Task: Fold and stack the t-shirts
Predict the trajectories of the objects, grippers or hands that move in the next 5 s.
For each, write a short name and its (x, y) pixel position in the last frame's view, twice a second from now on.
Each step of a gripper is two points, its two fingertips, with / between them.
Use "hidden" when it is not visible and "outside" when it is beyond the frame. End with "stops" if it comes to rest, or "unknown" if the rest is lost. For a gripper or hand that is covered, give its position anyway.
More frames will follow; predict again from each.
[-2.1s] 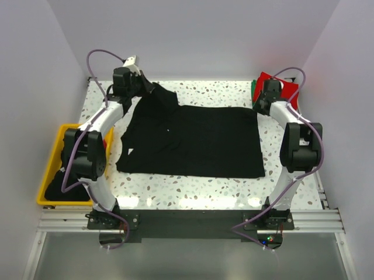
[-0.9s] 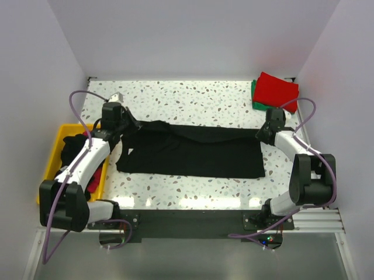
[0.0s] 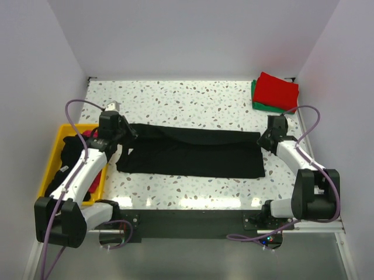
robot's left gripper: (137, 133)/(137, 133) (139, 147)/(139, 147) (142, 158)/(142, 158) (140, 157)/(146, 154) (141, 154)/(146, 151) (142, 159)/(146, 156) (146, 158)/(146, 158) (146, 158)/(146, 158) (146, 158)/(146, 158) (147, 159)/(147, 159) (148, 164)/(148, 164)
robot's right gripper: (262, 144)/(262, 144) (255, 140)/(262, 144) (245, 149)/(250, 153) (223, 144)/(229, 146) (159, 152)/(166, 148) (158, 151)/(165, 147) (164, 153)/(168, 150) (165, 157)/(172, 153) (169, 154)/(170, 154) (175, 148)/(175, 148) (180, 155)/(182, 154)

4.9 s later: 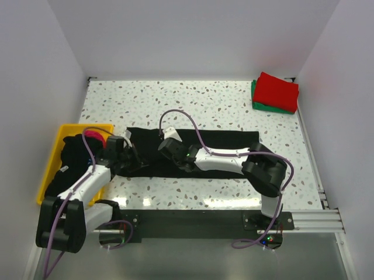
black t-shirt: (191, 153) (191, 153) (191, 153) (191, 154) (188, 144) (188, 140) (188, 139) (181, 147) (179, 150) (180, 139) (180, 136)
robot's left gripper: (148, 163)/(148, 163) (146, 154)/(149, 152) (157, 149)/(157, 149) (147, 161)/(147, 161) (139, 134)/(139, 134) (156, 102)/(163, 97) (157, 107)/(162, 104) (151, 114)/(156, 110) (153, 118)/(156, 116) (162, 102)/(166, 100) (165, 100)/(176, 96)
robot's right gripper: (180, 154)/(181, 154) (181, 156)/(184, 154) (170, 140)/(173, 140) (172, 149)/(175, 148) (200, 119)/(211, 119) (220, 141)/(232, 142) (223, 157)/(234, 158) (204, 182)/(216, 181) (173, 186)/(186, 182) (193, 164)/(207, 162) (195, 170)/(209, 167)

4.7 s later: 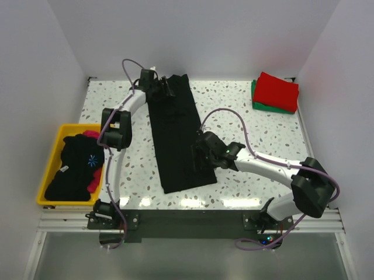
black t-shirt: (180, 135) (180, 136) (180, 136) (180, 136) (180, 136) (180, 136) (180, 138) (181, 141) (183, 144) stops
robot's left gripper: (165, 99)/(174, 95) (163, 91)/(173, 87) (156, 142)/(161, 140) (163, 177)/(168, 176) (164, 189)/(171, 188) (166, 194)/(167, 194) (161, 196)/(161, 196) (158, 200)/(158, 200) (157, 195)/(166, 194) (160, 199)/(164, 199) (160, 200)/(164, 199)
robot's right gripper: (194, 167)/(208, 164) (197, 171)/(209, 168) (204, 171)/(213, 169) (207, 179)/(216, 176) (210, 182)/(217, 180) (213, 183)/(215, 183) (214, 184)/(215, 184) (213, 196)/(214, 196) (214, 198)/(216, 197) (214, 198)/(221, 196) (214, 191)/(220, 191)

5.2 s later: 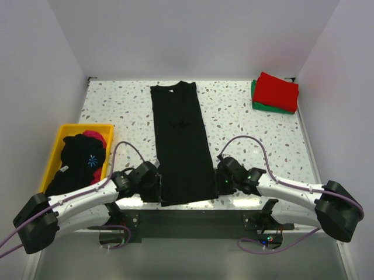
black t-shirt: (183, 144) (183, 145) (183, 146) (183, 141) (182, 134) (183, 128) (182, 125) (182, 123) stops
robot's left gripper: (159, 201)/(166, 200) (160, 203)/(164, 202) (163, 204)/(163, 204) (162, 196)/(162, 196) (164, 161)/(164, 161) (166, 138)/(166, 138) (162, 129)/(162, 129) (160, 128)/(160, 128) (151, 127)/(160, 122) (177, 120)/(179, 120) (183, 140)/(184, 140)
robot's right gripper: (212, 193)/(217, 193) (213, 195)/(215, 194) (214, 196)/(214, 196) (210, 195)/(210, 195) (201, 156)/(202, 156) (202, 136)/(202, 136) (203, 127)/(204, 127) (204, 123)/(204, 123) (201, 109)/(208, 112) (201, 122)/(208, 124) (205, 146)/(210, 147)

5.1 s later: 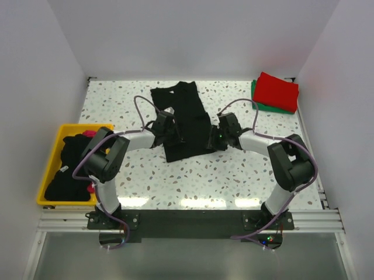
black t-shirt: (183, 122) (185, 131) (187, 141) stops
robot's left gripper: (184, 141)/(184, 141) (182, 155)/(183, 154) (183, 155)/(185, 154) (186, 142)/(187, 142) (187, 142)/(188, 141) (187, 142)/(188, 141) (183, 134)/(186, 133) (170, 141)/(173, 140) (160, 162)/(164, 161) (153, 181)/(159, 179) (157, 184)/(163, 182)
robot's right gripper: (205, 147)/(211, 148) (199, 170)/(205, 170) (207, 150)/(213, 150) (208, 142)/(212, 142) (206, 140)/(210, 141) (211, 143)/(215, 144) (214, 137)/(218, 138) (208, 159)/(212, 159) (212, 177)/(215, 178) (213, 179)/(219, 180) (212, 180)/(217, 182)

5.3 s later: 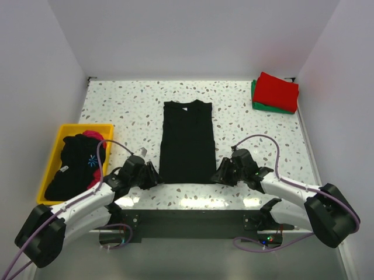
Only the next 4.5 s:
black t-shirt: (188, 143) (188, 143) (189, 151) (191, 154) (192, 147) (193, 136) (192, 126) (194, 140) (195, 156) (194, 166)
robot's left gripper: (159, 183)/(163, 181) (162, 182)/(162, 181) (161, 188)/(162, 188) (163, 188)/(163, 188) (166, 171)/(166, 171) (173, 131)/(173, 130) (167, 116)/(167, 116) (170, 127)/(170, 127) (168, 158)/(168, 158) (166, 151)/(167, 151)
robot's right gripper: (211, 179)/(216, 181) (212, 180)/(214, 180) (215, 188)/(215, 188) (220, 191)/(220, 191) (218, 169)/(218, 169) (212, 123)/(213, 124) (205, 105)/(205, 105) (208, 120)/(208, 120) (218, 154)/(218, 154) (221, 145)/(221, 145)

